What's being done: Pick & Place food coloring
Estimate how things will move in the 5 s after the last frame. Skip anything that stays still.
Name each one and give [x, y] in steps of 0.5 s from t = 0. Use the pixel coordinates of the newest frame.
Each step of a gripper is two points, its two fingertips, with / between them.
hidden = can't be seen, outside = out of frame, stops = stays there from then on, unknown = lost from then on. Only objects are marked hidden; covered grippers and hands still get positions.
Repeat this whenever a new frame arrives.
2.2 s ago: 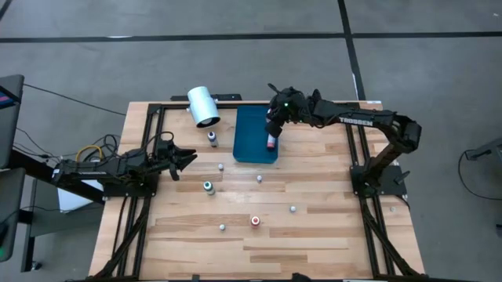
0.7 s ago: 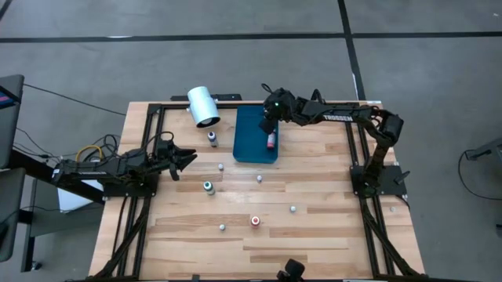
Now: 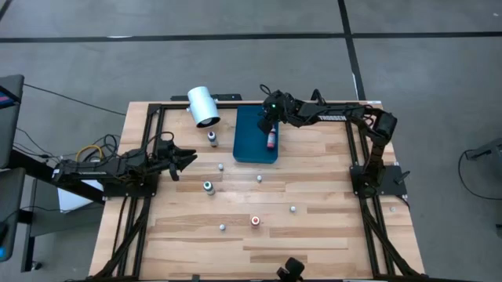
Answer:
robot's right gripper: [265, 112]/[268, 109] [264, 115]/[268, 111] [264, 118]/[269, 112] [263, 115]/[269, 108] [264, 114]/[270, 107] [265, 103]/[272, 96] [270, 99]/[277, 90] [285, 113]/[292, 103] [299, 125]/[305, 116] [308, 138]/[312, 129] [318, 145]/[321, 136]

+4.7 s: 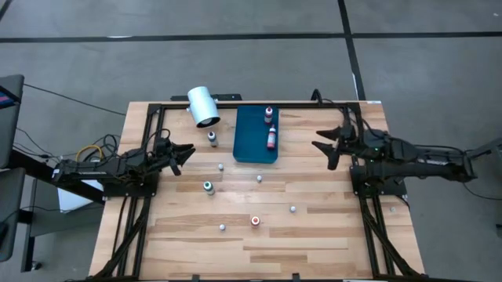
robot's left gripper: [193, 145]/[195, 149] [193, 144]/[195, 148] [194, 143]/[195, 147] [203, 144]/[206, 148] [204, 137]/[209, 141] [206, 138]/[213, 145] [208, 137]/[215, 144] [207, 135]/[215, 142] [205, 131]/[213, 137] [208, 132]/[215, 138] [210, 130]/[218, 136]

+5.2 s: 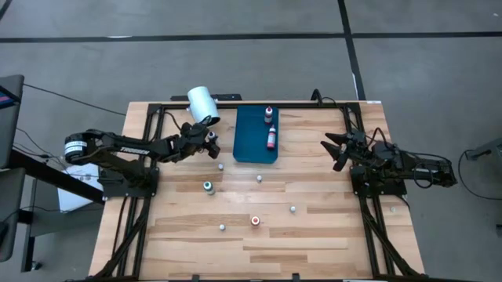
blue food coloring bottle: [213, 139] [213, 139] [214, 138] [214, 133] [215, 132] [217, 148] [219, 151] [220, 136] [221, 121] [238, 116] [251, 114]
robot's left gripper: [210, 130]/[218, 136] [213, 132]/[217, 135] [216, 133]/[219, 136] [212, 124]/[215, 127] [208, 121]/[210, 124] [217, 142]/[216, 146] [215, 145]/[213, 150] [214, 131]/[214, 135] [214, 110]/[218, 114] [236, 105]/[240, 109] [253, 105]/[257, 109]

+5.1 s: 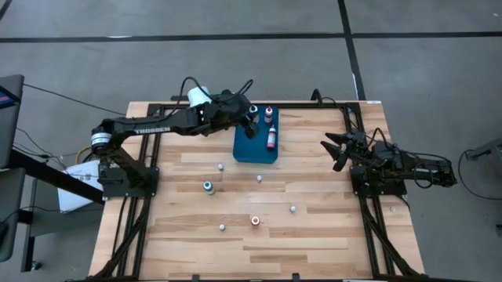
robot's left gripper: [254, 105]/[258, 110] [249, 104]/[253, 108] [247, 107]/[251, 111] [253, 113]/[257, 116] [254, 111]/[258, 115] [250, 105]/[254, 109] [249, 105]/[253, 108] [244, 108]/[248, 111] stops

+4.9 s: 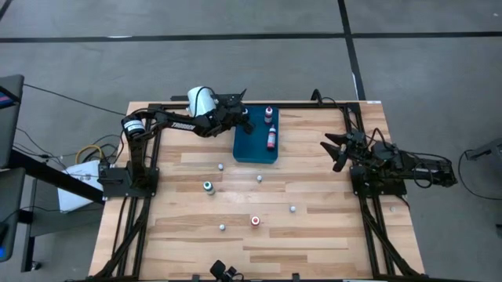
robot's left gripper: [244, 108]/[250, 113] [244, 107]/[252, 113] [245, 107]/[254, 114] [246, 101]/[255, 109] [237, 100]/[246, 108] [233, 107]/[242, 117] [224, 132]/[234, 142] [208, 148]/[219, 157] [196, 157]/[207, 167] [192, 168]/[202, 179] [192, 182]/[201, 192]
robot's right gripper: [321, 142]/[325, 135] [321, 142]/[325, 135] [321, 142]/[325, 135] [321, 142]/[325, 135] [321, 142]/[325, 135] [321, 142]/[325, 135] [321, 142]/[325, 135] [320, 144]/[324, 137] [318, 152]/[321, 143] [317, 157]/[319, 148] [317, 159]/[318, 150]

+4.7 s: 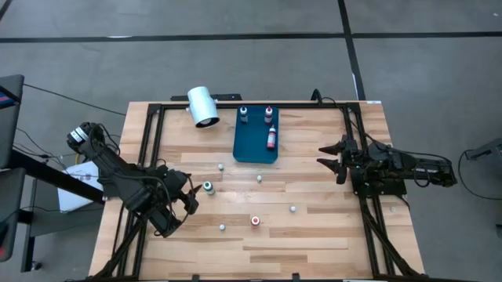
green food coloring bottle: [209, 188] [209, 188] [209, 188] [209, 188] [209, 187] [209, 185] [211, 182] [211, 170] [208, 168] [217, 171] [228, 179]
robot's left gripper: [192, 174]/[201, 184] [195, 186]/[203, 196] [201, 184]/[209, 194] [204, 178]/[212, 187] [205, 176]/[212, 184] [208, 179]/[212, 183] [211, 175]/[214, 179] [211, 163]/[215, 168] [208, 160]/[212, 165] [217, 163]/[219, 170] [230, 173]/[230, 180]

